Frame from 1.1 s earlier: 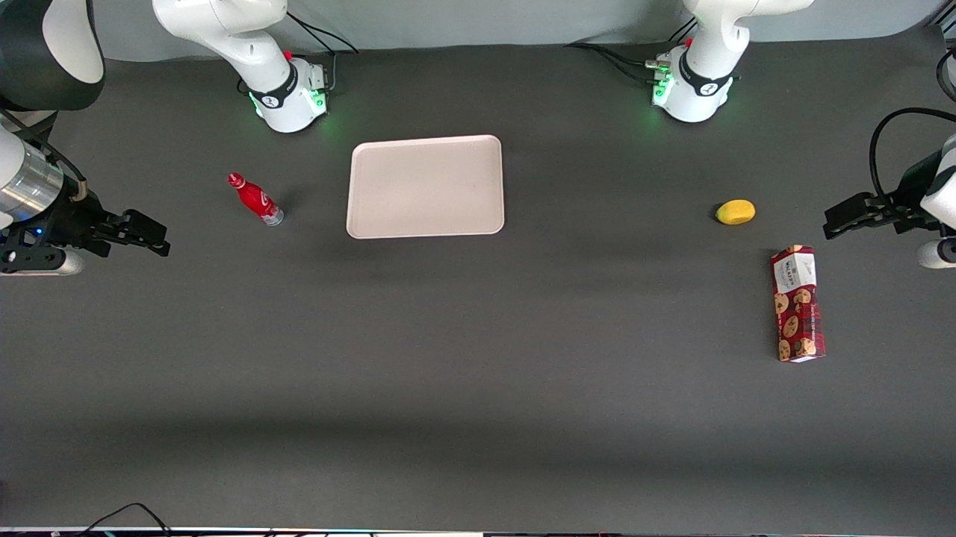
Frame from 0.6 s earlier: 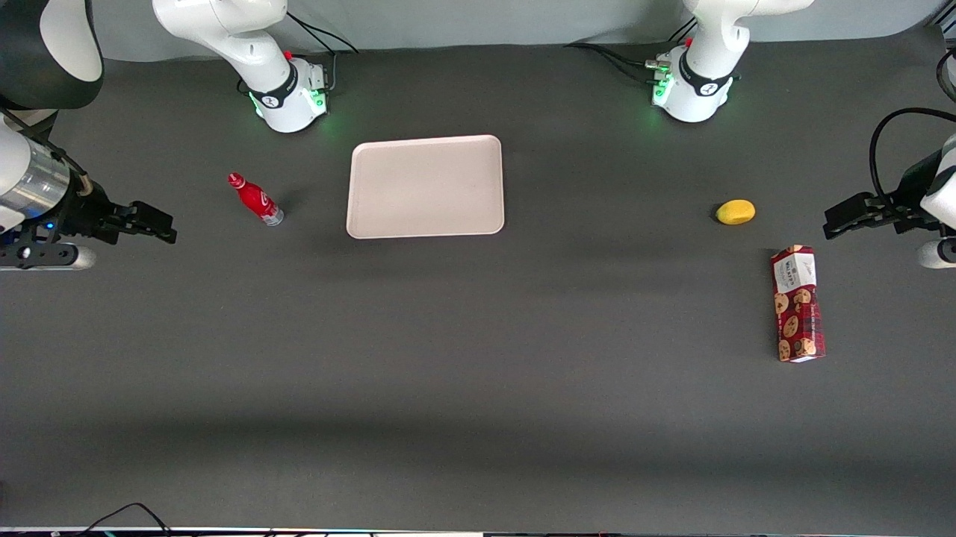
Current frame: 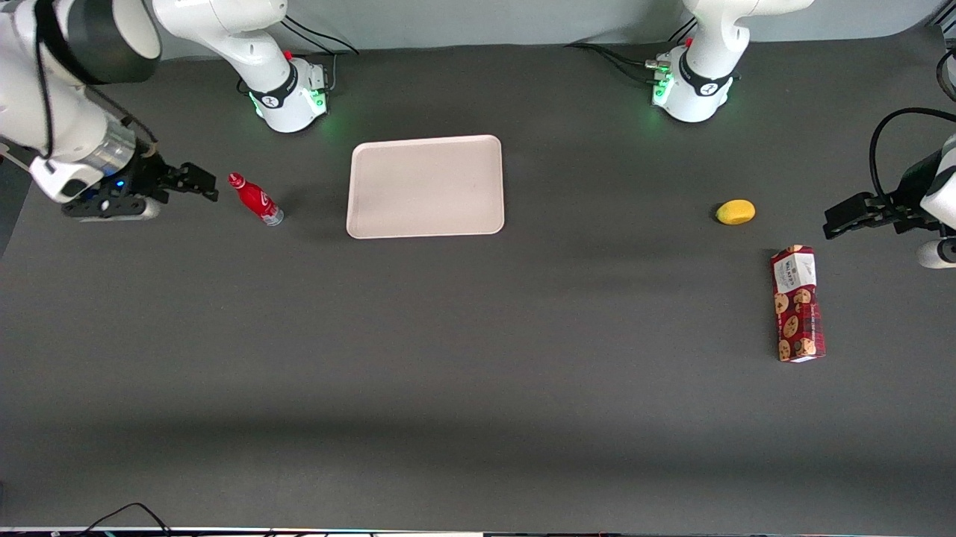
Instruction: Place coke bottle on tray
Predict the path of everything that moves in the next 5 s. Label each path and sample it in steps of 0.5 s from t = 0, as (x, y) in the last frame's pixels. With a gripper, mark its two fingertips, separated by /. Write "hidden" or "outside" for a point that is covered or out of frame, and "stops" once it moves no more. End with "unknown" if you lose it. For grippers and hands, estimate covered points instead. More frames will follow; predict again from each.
red coke bottle: (257, 200) (257, 200) (257, 200) (257, 200) (257, 200) (257, 200) (256, 196) (283, 183) (319, 167) (355, 151) (374, 162)
gripper: (170, 199)/(215, 197) (221, 189)/(260, 185) (227, 191)/(266, 187) (230, 192)/(268, 187) (232, 193)/(269, 188) (241, 194)/(264, 191) (242, 191)/(261, 189) (222, 184)/(242, 181) (219, 159)/(242, 155) (322, 122)/(347, 118) (375, 166)/(396, 164)

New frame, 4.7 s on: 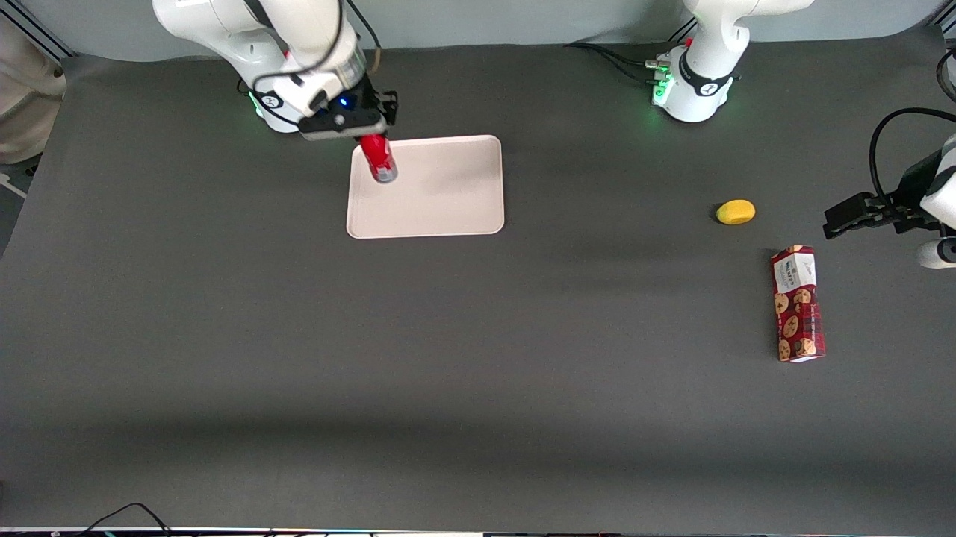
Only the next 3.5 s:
red coke bottle: (375, 152) (374, 170) (373, 188) (371, 195) stops
gripper: (361, 137)/(384, 135) (371, 173)/(391, 172) (360, 181)/(380, 181) (357, 188)/(376, 188) (357, 191)/(380, 190) (346, 191)/(385, 191) (275, 196)/(321, 195) (184, 209)/(235, 210)

